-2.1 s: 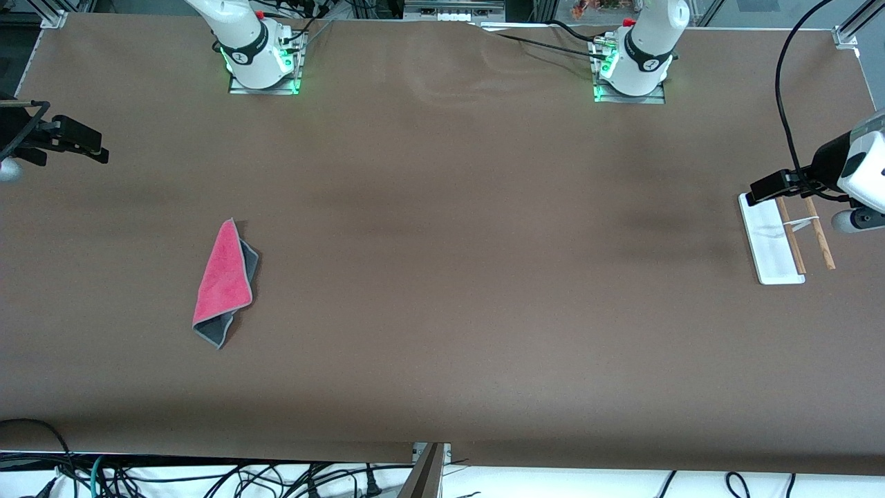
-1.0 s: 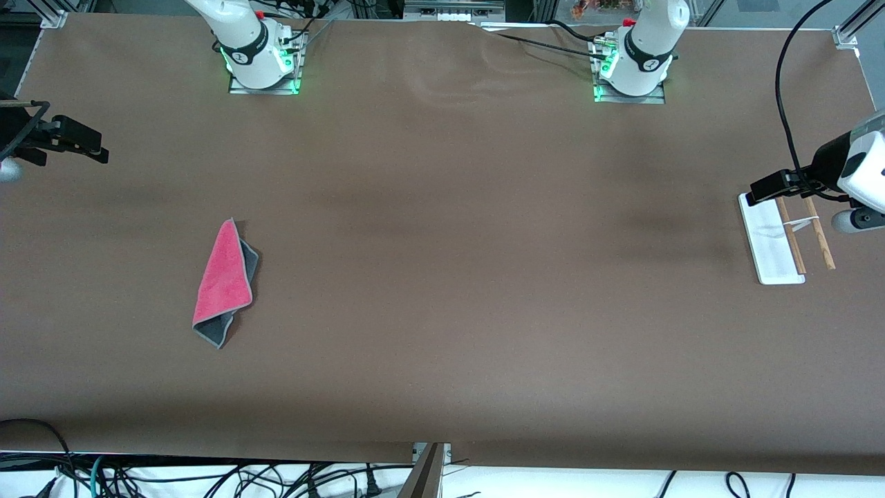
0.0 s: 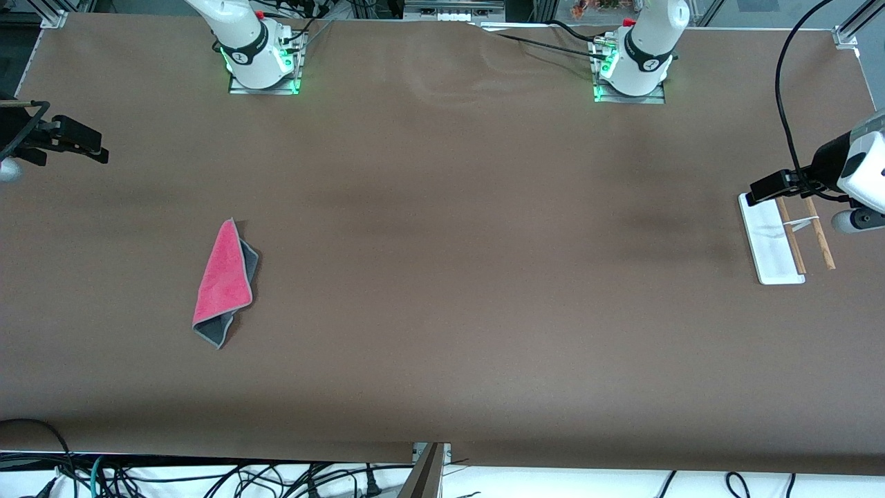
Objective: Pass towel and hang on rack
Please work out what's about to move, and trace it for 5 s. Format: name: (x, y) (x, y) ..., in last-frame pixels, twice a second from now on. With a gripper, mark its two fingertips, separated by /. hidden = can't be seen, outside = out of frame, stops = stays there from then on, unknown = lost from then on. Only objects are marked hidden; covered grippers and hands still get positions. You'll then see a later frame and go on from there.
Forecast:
pink and grey towel: (225, 282) (225, 282) (225, 282) (225, 282) (225, 282) (225, 282) (225, 282) (226, 282) (229, 281) (232, 281) (253, 283)
robot's left gripper: (749, 200)/(797, 192) (749, 200)/(797, 192) (749, 200)/(797, 192) (748, 201)/(796, 193) (754, 207)/(803, 199) (766, 219)/(816, 211) (764, 222)/(813, 213) (765, 222)/(814, 214) (769, 225)/(817, 215) stops
robot's right gripper: (46, 159)/(104, 158) (46, 162)/(103, 160) (54, 170)/(110, 168) (83, 204)/(134, 202) (124, 252)/(170, 249) (183, 293)/(224, 288) (210, 303)/(247, 299) (224, 308)/(253, 304) (236, 307)/(243, 306) (235, 303)/(238, 302) (246, 296)/(247, 296)

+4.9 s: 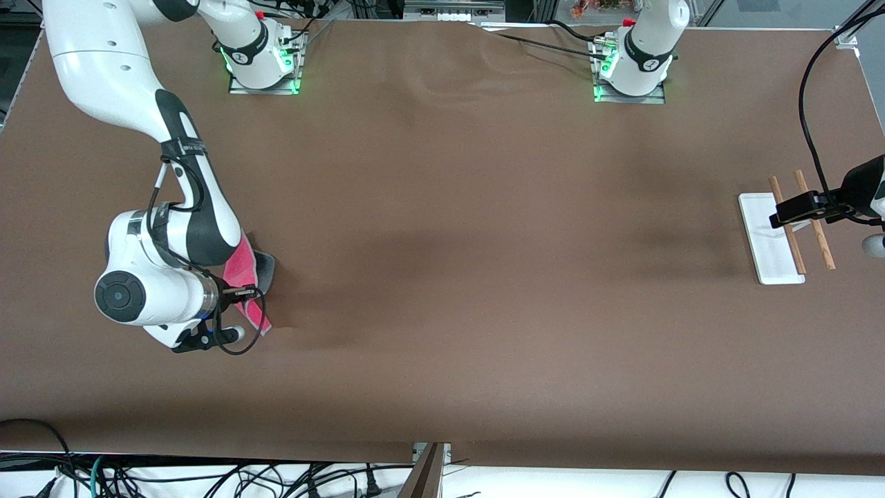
pink and grey towel: (245, 281) (280, 289) (336, 284) (395, 277) (438, 264) (469, 247) (487, 234) (488, 232) (488, 232) (508, 242) (529, 252)
robot's left gripper: (773, 222)/(823, 217) (773, 222)/(823, 217) (773, 222)/(823, 217) (756, 219)/(804, 215) (678, 207)/(716, 213) (586, 207)/(616, 224) (533, 205)/(558, 234) (512, 205)/(535, 240) (502, 207)/(519, 233) (509, 221)/(510, 222) (521, 229)/(522, 230)
robot's right gripper: (242, 297)/(244, 296) (269, 293)/(271, 293) (325, 283)/(327, 283) (383, 263)/(384, 263) (433, 248)/(434, 248) (466, 227)/(467, 227) (482, 215)/(484, 215) stops

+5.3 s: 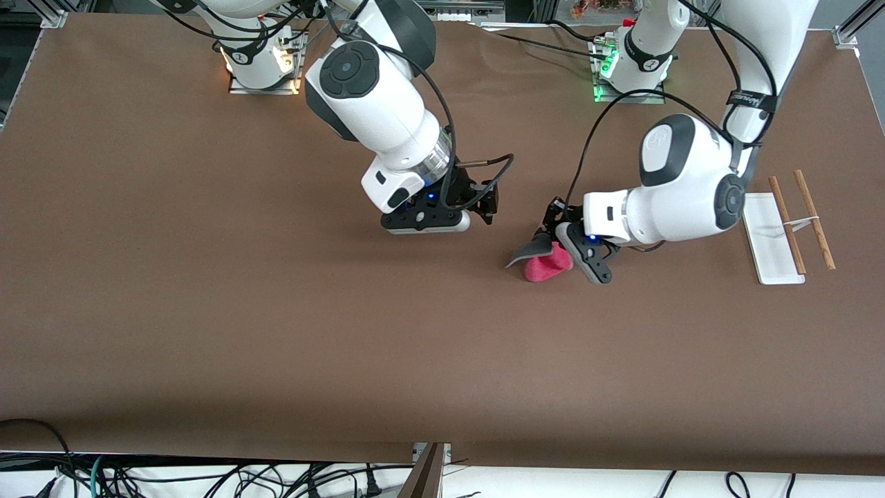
pink and grey towel: (542, 259) (619, 253) (696, 243) (749, 232) (777, 229) (801, 227) (803, 225) (806, 224) (797, 230) (790, 235) (790, 235)
robot's left gripper: (539, 232)/(540, 233) (608, 233)/(608, 233) (717, 213)/(717, 214) (782, 198)/(782, 199) (811, 191)/(811, 191) (847, 196)/(848, 197) (853, 191)/(854, 192) (869, 189)/(870, 190) (866, 194)/(867, 196) (877, 178)/outside outside
robot's right gripper: (461, 223)/(488, 222) (389, 248)/(437, 244) (238, 265)/(288, 258) (113, 246)/(171, 251) (19, 213)/(80, 222) (32, 176)/(95, 177) (13, 162)/(78, 161) (18, 164)/(82, 162) stops

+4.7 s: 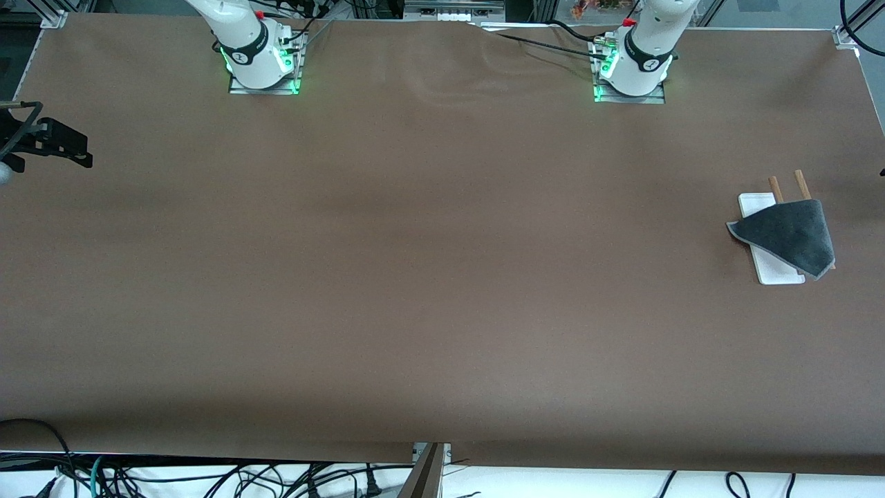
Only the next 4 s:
robot's left gripper: outside outside (862, 186)/outside (814, 193)/(856, 208) (774, 177)/(822, 194) (747, 121)/(799, 133) (726, 149)/(777, 144) (734, 165)/(785, 160) (736, 168)/(787, 163)

